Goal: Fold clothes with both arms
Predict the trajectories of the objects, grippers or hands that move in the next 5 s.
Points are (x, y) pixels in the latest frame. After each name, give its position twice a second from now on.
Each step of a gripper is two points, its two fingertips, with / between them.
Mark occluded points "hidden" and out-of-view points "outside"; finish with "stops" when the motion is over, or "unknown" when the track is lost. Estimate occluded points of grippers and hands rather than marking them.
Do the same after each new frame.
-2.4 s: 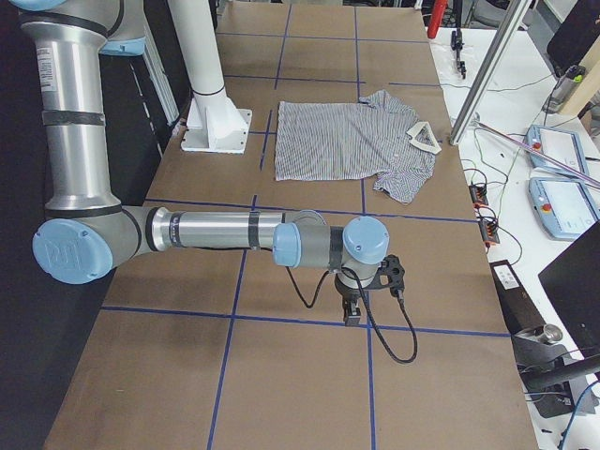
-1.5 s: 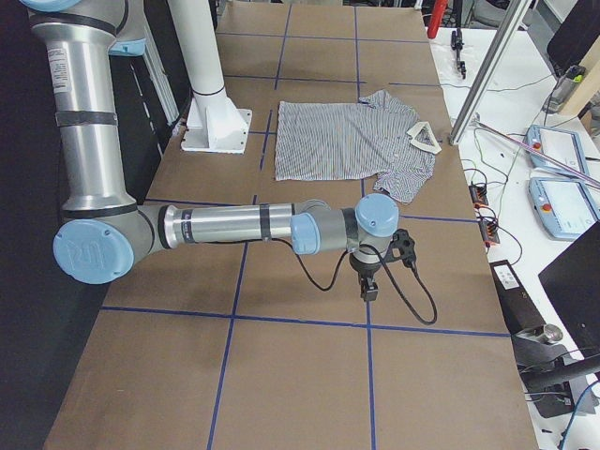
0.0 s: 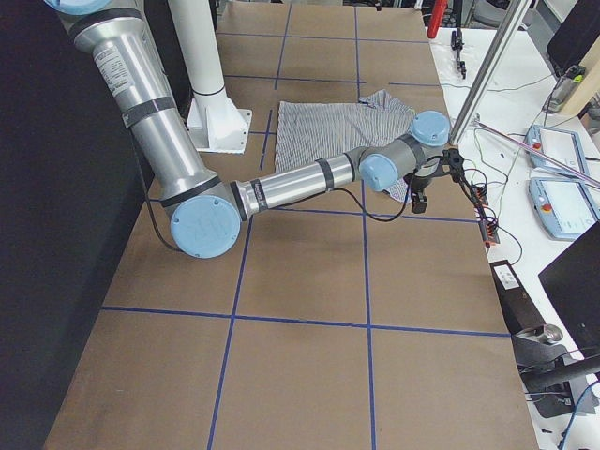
robot's left gripper: (385, 4)/(379, 12) (388, 24)/(385, 31) (390, 32)/(388, 39) (390, 33)/(388, 40) (390, 33)/(388, 40) (390, 33)/(388, 39) (390, 32)/(388, 39) (390, 32)/(388, 38) (389, 32)/(387, 38) (388, 33)/(387, 38) (388, 45)/(388, 51)
robot's right gripper: (409, 184)/(414, 210) (416, 186)/(417, 209) (408, 181)/(408, 201) (408, 188)/(409, 206) (407, 192)/(408, 208) (407, 197)/(408, 207) (409, 200)/(409, 200) (407, 170)/(407, 170) (403, 142)/(404, 142) (405, 139)/(405, 140) (401, 131)/(404, 143)

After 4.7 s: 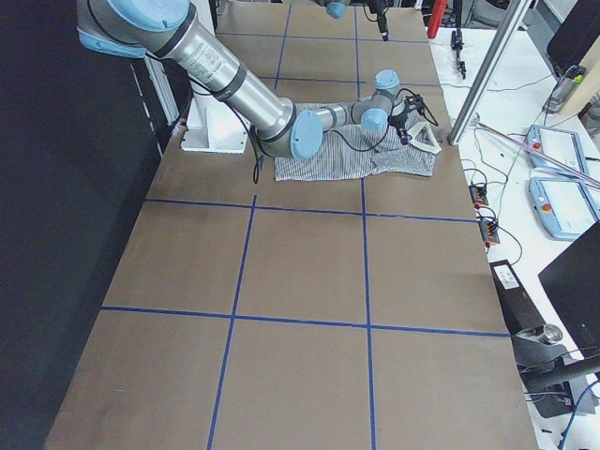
robot's left gripper: (387, 36)/(386, 42) (388, 56)/(391, 63) (386, 76)/(392, 84) (382, 82)/(388, 91) (380, 85)/(386, 95) (381, 88)/(386, 96) (385, 93)/(385, 94) (386, 92)/(386, 92) (388, 105)/(388, 105) (389, 116)/(389, 116) (387, 113)/(392, 119)
robot's right gripper: (403, 138)/(405, 143) (398, 122)/(401, 139) (390, 116)/(392, 135) (389, 117)/(391, 136) (389, 119)/(390, 137) (389, 120)/(390, 138) (389, 121)/(390, 139) (389, 121)/(390, 140) (388, 121)/(390, 140) (386, 123)/(387, 142) (384, 127)/(385, 145)

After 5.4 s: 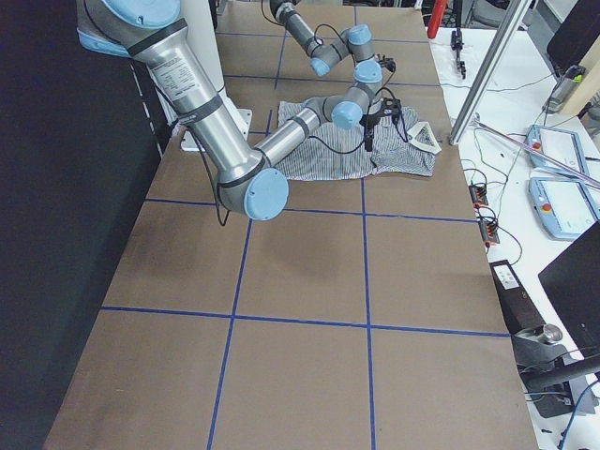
robot's left gripper: (374, 104)/(380, 112) (352, 86)/(355, 93) (340, 86)/(342, 94) (340, 87)/(342, 94) (340, 87)/(342, 94) (340, 86)/(342, 94) (340, 86)/(342, 94) (329, 87)/(332, 95) (293, 93)/(298, 103) (285, 96)/(291, 106) (282, 100)/(287, 111)
robot's right gripper: (368, 133)/(367, 152) (332, 148)/(328, 167) (300, 159)/(296, 177) (289, 162)/(285, 179) (288, 168)/(283, 184) (286, 176)/(284, 182) (283, 178)/(283, 178) (282, 169)/(282, 169) (282, 160)/(282, 160) (285, 157)/(285, 157) (286, 156)/(285, 156)

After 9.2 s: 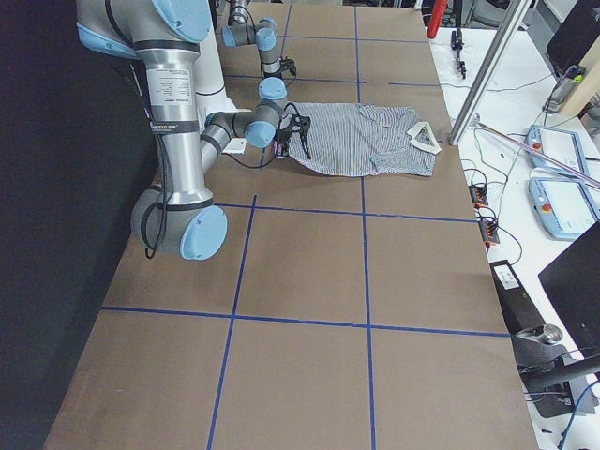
striped polo shirt: (356, 139) (355, 137) (354, 136) (342, 137) (327, 139) (327, 140) (337, 140) (344, 141) (348, 142) stops
robot's left gripper: (278, 101)/(281, 107) (279, 104)/(280, 104) (279, 100)/(279, 100) (265, 90)/(265, 90) (244, 81)/(244, 81) (263, 75)/(263, 75) (297, 78)/(297, 78) (322, 80)/(322, 80) (349, 89)/(349, 89) (356, 91)/(356, 91) (358, 95)/(359, 95)
robot's right gripper: (286, 156)/(286, 156) (286, 156)/(286, 156) (285, 154)/(285, 154) (262, 150)/(262, 150) (243, 144)/(243, 144) (276, 137)/(276, 137) (324, 144)/(324, 144) (349, 147)/(349, 147) (373, 152)/(373, 152) (381, 160)/(381, 161) (384, 163)/(384, 163)

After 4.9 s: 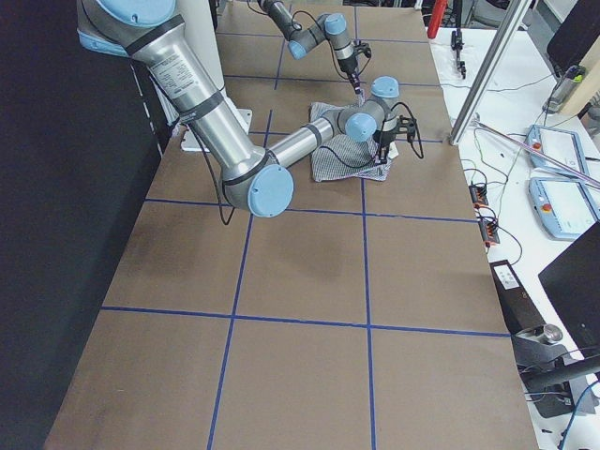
striped polo shirt: (352, 143) (352, 143) (352, 144) (352, 144) (352, 144) (352, 144) (352, 144) (351, 144) (351, 145) (334, 152) (316, 160)
robot's left gripper: (358, 94)/(358, 94) (359, 96)/(359, 96) (357, 93)/(360, 99) (354, 87)/(359, 95) (351, 82)/(355, 89) (350, 81)/(354, 88) (349, 81)/(353, 88) stops
robot's right gripper: (383, 163)/(383, 163) (385, 162)/(385, 163) (385, 159)/(385, 163) (380, 150)/(379, 168) (346, 153)/(342, 173) (326, 163)/(324, 181) (324, 168)/(321, 185) (322, 176)/(321, 183) (316, 180)/(316, 180) (274, 186)/(274, 186) (237, 178)/(237, 179)

